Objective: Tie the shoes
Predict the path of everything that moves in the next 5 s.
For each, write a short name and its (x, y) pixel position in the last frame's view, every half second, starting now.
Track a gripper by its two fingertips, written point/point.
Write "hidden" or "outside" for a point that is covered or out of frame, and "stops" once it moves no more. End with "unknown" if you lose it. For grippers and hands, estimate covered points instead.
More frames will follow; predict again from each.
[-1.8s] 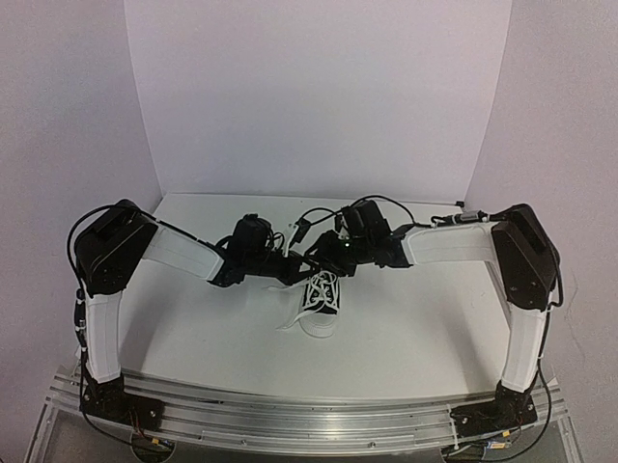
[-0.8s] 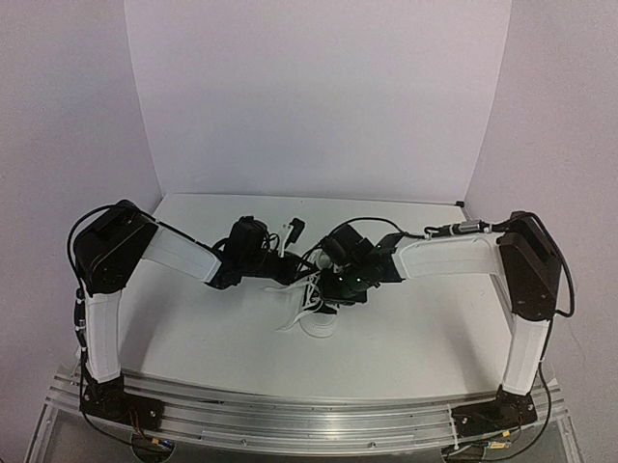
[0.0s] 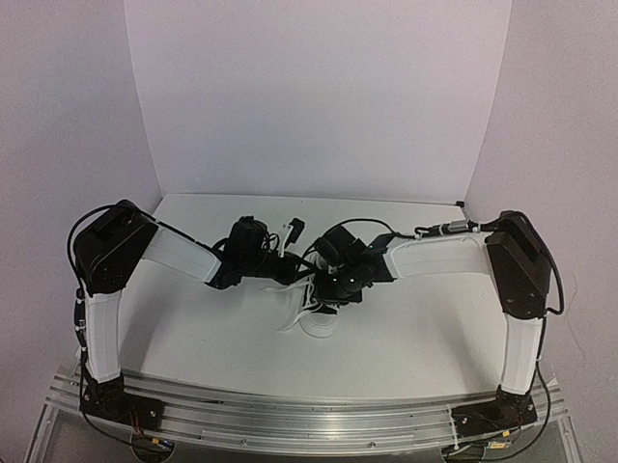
robot's left gripper: (313, 269)/(313, 270) (308, 284)/(308, 284) (308, 284)/(310, 286) (286, 291)/(294, 296) (309, 245)/(311, 252) (313, 269)/(314, 277) (313, 273)/(312, 283) (320, 273)/(319, 282) (321, 273)/(321, 278) (318, 279)/(318, 279) (319, 272)/(319, 273)
robot's right gripper: (321, 298)/(324, 298) (332, 292)/(332, 292) (338, 287)/(338, 287) (330, 290)/(330, 290) (330, 290)/(330, 290) (325, 285)/(325, 285) (326, 289)/(326, 289) (329, 286)/(329, 286) (326, 285)/(326, 285) (324, 284)/(324, 284) (320, 282)/(320, 282)

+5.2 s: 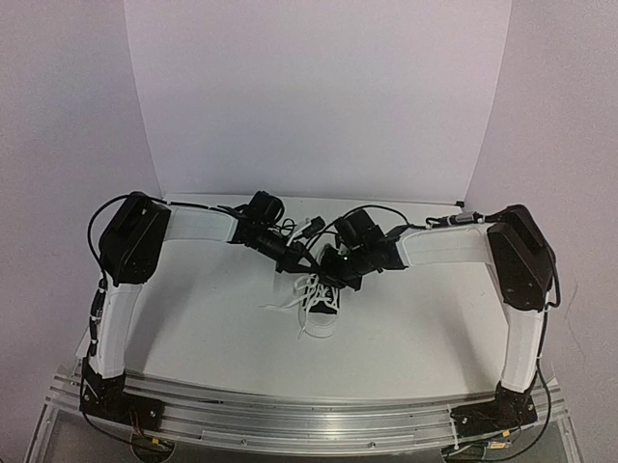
robot's left gripper: (320, 271)/(320, 271) (317, 284)/(317, 285) (319, 286)/(319, 286) (324, 289)/(324, 290) (315, 278)/(315, 278) (316, 270)/(316, 270) (316, 270)/(316, 270) (313, 275)/(313, 275) (314, 283)/(314, 284) (315, 284)/(315, 284) (316, 290)/(316, 290)
robot's right gripper: (320, 279)/(320, 279) (320, 278)/(320, 278) (319, 278)/(324, 282) (325, 283)/(329, 286) (332, 286)/(332, 286) (321, 283)/(321, 283) (316, 283)/(316, 283) (314, 277)/(314, 277) (315, 281)/(315, 281) (316, 282)/(318, 284) (319, 284)/(324, 288)

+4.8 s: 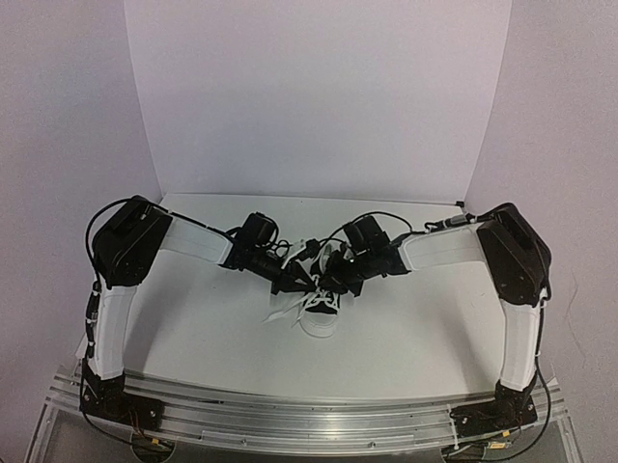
robot's left gripper: (315, 289)/(315, 289) (316, 289)/(316, 290) (316, 289)/(316, 290) (316, 289)/(316, 289) (315, 289)/(315, 290) (315, 289)/(315, 290) (315, 289)/(315, 289) (311, 284)/(310, 295) (297, 272)/(295, 290) (300, 278)/(300, 295) (301, 280)/(301, 291)
robot's right gripper: (318, 284)/(321, 286) (321, 278)/(331, 284) (316, 270)/(324, 270) (310, 272)/(316, 271) (313, 278)/(321, 276) (314, 280)/(315, 280) (314, 278)/(314, 278) (316, 279)/(316, 279) (315, 278)/(315, 278) (318, 277)/(318, 277) (319, 274)/(319, 274)

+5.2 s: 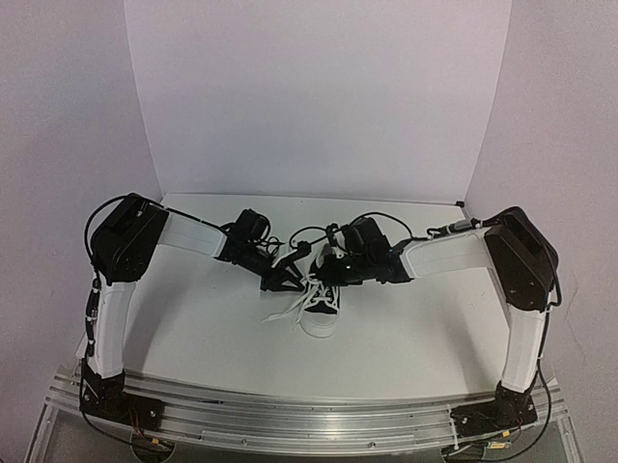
white shoelace: (310, 297) (315, 298) (319, 298) (320, 296) (321, 296) (321, 297) (320, 296) (320, 293) (323, 290) stops
robot's left gripper: (303, 281)/(303, 289) (305, 289)/(305, 290) (309, 293)/(309, 293) (309, 293)/(309, 293) (310, 292)/(310, 293) (310, 292)/(310, 293) (310, 292)/(310, 293) (307, 297)/(307, 298) (305, 304)/(305, 304) (290, 305)/(290, 306) (290, 283)/(290, 284)
robot's right gripper: (319, 274)/(319, 274) (319, 277)/(324, 277) (318, 274)/(328, 275) (321, 260)/(332, 259) (320, 269)/(330, 268) (319, 275)/(324, 274) (322, 275)/(322, 275) (323, 264)/(323, 264) (336, 252)/(336, 252) (340, 258)/(340, 258) (351, 277)/(351, 277)

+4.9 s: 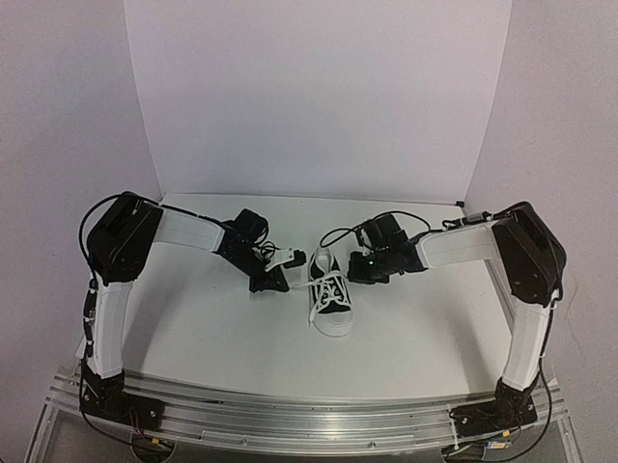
black and white sneaker: (329, 292) (323, 290) (315, 288) (312, 287) (312, 287) (312, 287) (312, 288) (316, 288) (319, 288) stops
white shoelace: (324, 289) (322, 286) (316, 283) (315, 283) (314, 283) (313, 285) (314, 285) (320, 286) stops
robot's left gripper: (286, 289)/(286, 290) (307, 256)/(307, 256) (316, 249)/(316, 250) (318, 253)/(318, 253) (318, 252)/(319, 254) (314, 238)/(318, 256) (275, 237)/(278, 249) (287, 297)/(287, 311) (300, 297)/(300, 303) (304, 292)/(304, 299) (306, 285)/(306, 295)
robot's right gripper: (350, 275)/(350, 275) (339, 281)/(339, 281) (335, 302)/(335, 302) (336, 313)/(336, 313) (334, 312)/(337, 312) (341, 283)/(355, 285) (346, 261)/(354, 263) (343, 267)/(350, 269) (339, 267)/(345, 270) (343, 264)/(350, 266) (343, 264)/(350, 267)

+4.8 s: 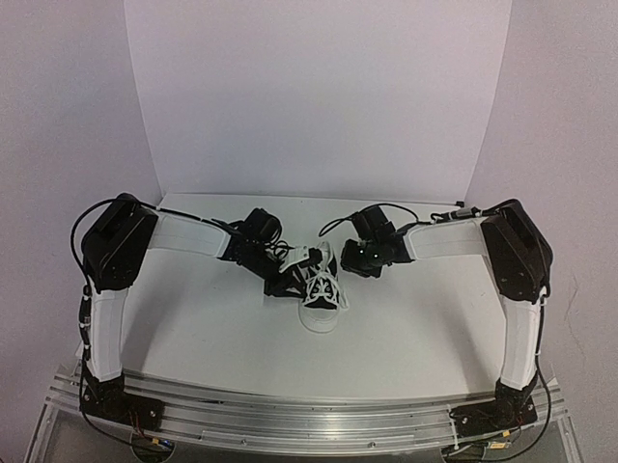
robot's left gripper: (304, 286)/(305, 296) (311, 276)/(312, 286) (315, 282)/(315, 282) (306, 294)/(306, 294) (301, 305)/(301, 305) (297, 311)/(297, 312) (296, 311)/(296, 312) (296, 311)/(296, 312) (296, 308)/(295, 316) (292, 254)/(287, 271) (311, 268)/(310, 278)
robot's right gripper: (343, 264)/(350, 266) (343, 264)/(350, 267) (342, 264)/(350, 267) (343, 261)/(352, 264) (341, 267)/(357, 271) (334, 280)/(352, 281) (334, 282)/(346, 282) (340, 278)/(342, 278) (342, 281)/(342, 281) (340, 286)/(340, 286) (340, 286)/(340, 286)

